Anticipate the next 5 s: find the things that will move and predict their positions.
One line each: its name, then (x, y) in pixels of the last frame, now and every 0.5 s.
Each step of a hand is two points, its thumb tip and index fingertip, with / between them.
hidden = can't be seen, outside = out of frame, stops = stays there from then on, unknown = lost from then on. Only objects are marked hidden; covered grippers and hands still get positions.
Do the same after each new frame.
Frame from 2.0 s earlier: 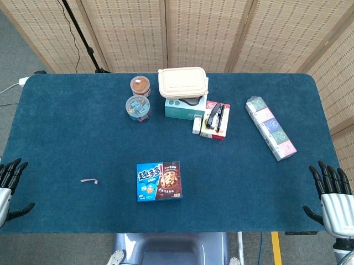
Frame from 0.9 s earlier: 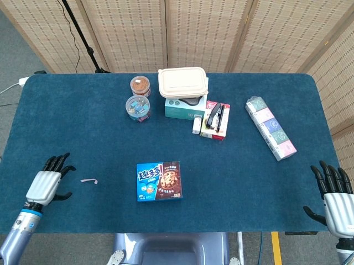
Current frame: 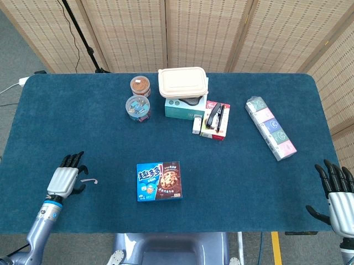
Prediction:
small pink sticky note: (90, 181) (90, 181) (90, 181) (89, 181) (88, 180) (92, 177) (116, 168) (136, 173) hidden hidden hidden
left hand: (85, 185)/(87, 173) (85, 182)/(87, 176) (84, 181)/(85, 178) (83, 180)/(84, 178) (82, 179)/(83, 177) (87, 175)/(87, 173) (110, 166)/(112, 163) (133, 171)/(136, 167) (146, 178)/(149, 175) (150, 179)/(155, 173) (157, 177)/(170, 152)

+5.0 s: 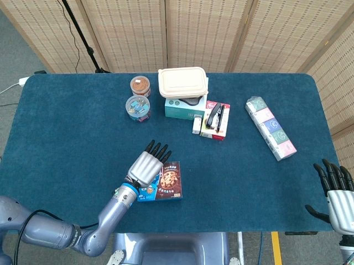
left hand: (157, 177)/(170, 152) (129, 165)/(143, 137) (81, 161)/(88, 129) (43, 171)/(38, 138) (38, 170)/(32, 136) (39, 171)/(31, 136) (40, 172)/(33, 137) (41, 172)/(35, 138) stops
right hand: (305, 205)/(314, 164) (300, 205)/(306, 164) (277, 201)/(272, 165) (230, 191)/(219, 171) (178, 185)/(172, 173) (156, 181)/(148, 171) (150, 181)/(142, 175) (151, 184)/(147, 179) (153, 184)/(150, 180) (153, 187)/(149, 184) (152, 185)/(148, 180)

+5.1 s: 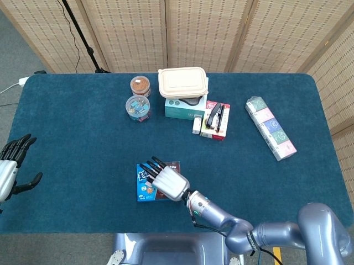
right hand: (152, 184)/(148, 179) (148, 188)/(144, 185) (148, 190)/(143, 187) (147, 191)/(143, 188) (146, 191)/(142, 188) (144, 190)/(140, 187) (143, 189)/(139, 185) (142, 191)/(137, 187) (142, 192)/(137, 189) (144, 192)/(139, 188) (146, 193)/(141, 190)

